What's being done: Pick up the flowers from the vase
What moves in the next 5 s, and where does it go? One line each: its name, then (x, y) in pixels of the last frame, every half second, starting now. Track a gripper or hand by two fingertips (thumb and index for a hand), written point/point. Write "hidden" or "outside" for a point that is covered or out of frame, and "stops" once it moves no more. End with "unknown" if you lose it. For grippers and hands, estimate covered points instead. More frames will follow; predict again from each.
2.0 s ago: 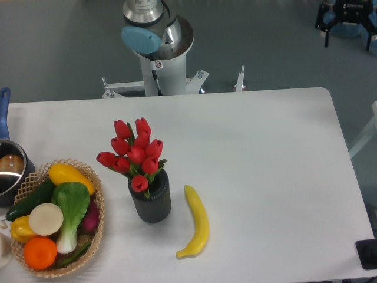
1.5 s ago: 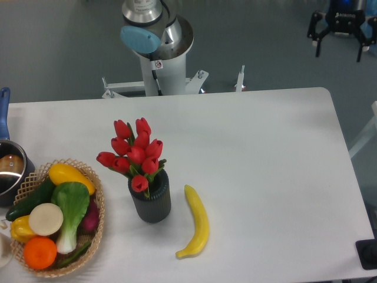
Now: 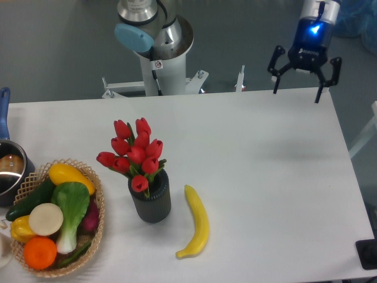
gripper: (312, 104)/(273, 95) (289, 123)/(253, 110) (263, 144)/(230, 127) (230, 159)/(200, 138) (197, 168)/(173, 145) (167, 179)/(147, 152) (158, 179)/(140, 152) (152, 182)/(135, 155) (150, 184)/(134, 157) (140, 179)/(133, 168) (145, 178)/(138, 167)

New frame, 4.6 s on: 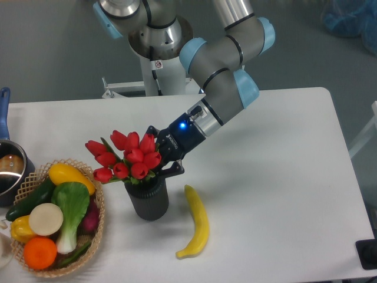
red tulip bouquet: (130, 162) (137, 159) (137, 147) (128, 123) (120, 100) (160, 86) (239, 79) (298, 81) (330, 83) stops
dark ribbed cylindrical vase: (147, 190) (148, 190) (150, 190) (150, 190) (150, 190) (150, 190) (150, 190) (150, 190) (150, 190) (148, 188) (144, 183)
human hand: outside outside outside outside outside outside outside outside (146, 258)/(165, 242) (137, 230)/(165, 210) (134, 251)/(149, 233)
gripper: (140, 179)/(133, 168) (150, 177)/(142, 166) (149, 166)/(140, 155) (138, 142)/(129, 131) (131, 122)/(120, 111) (131, 105)/(118, 93) (246, 99)/(229, 91) (319, 101)/(301, 98) (342, 98)/(324, 96) (339, 100)/(322, 98) (338, 103)/(321, 100)

